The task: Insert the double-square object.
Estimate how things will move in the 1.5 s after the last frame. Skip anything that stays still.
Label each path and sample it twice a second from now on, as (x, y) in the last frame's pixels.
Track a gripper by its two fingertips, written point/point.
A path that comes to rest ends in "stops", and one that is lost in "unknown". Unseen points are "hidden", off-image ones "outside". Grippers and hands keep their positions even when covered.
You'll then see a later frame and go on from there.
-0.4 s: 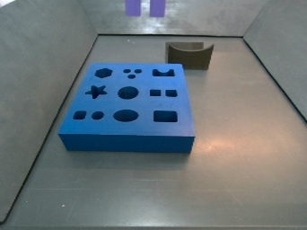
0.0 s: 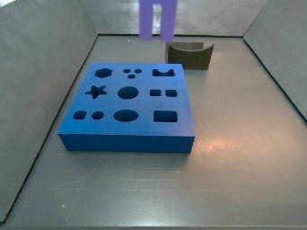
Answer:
purple double-square peg: (158, 7) (167, 42) (165, 63) (166, 70)
robot gripper: outside (148, 39)/(186, 40) (148, 63)/(183, 64) (148, 69)/(183, 69)

